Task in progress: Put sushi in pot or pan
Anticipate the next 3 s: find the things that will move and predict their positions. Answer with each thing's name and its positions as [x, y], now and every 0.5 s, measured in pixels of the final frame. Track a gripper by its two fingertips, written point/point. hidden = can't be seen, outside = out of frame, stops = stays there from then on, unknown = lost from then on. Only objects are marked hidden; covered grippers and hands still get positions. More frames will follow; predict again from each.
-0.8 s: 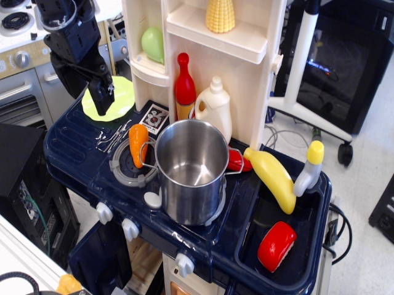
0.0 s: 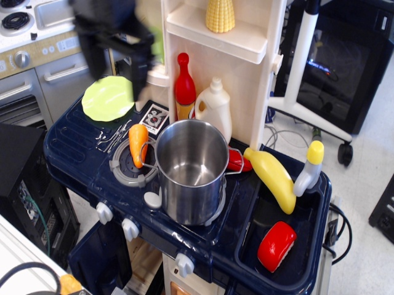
red and white toy sushi: [276, 246] [276, 246] [276, 246] [276, 246] [275, 246] [273, 245] [274, 220]
black robot gripper: [97, 78]/[136, 100] [192, 116]/[238, 136] [288, 154]/[340, 172] [250, 218]/[296, 240] [254, 232]/[297, 252] [259, 239]/[295, 254] [258, 220]/[292, 230]

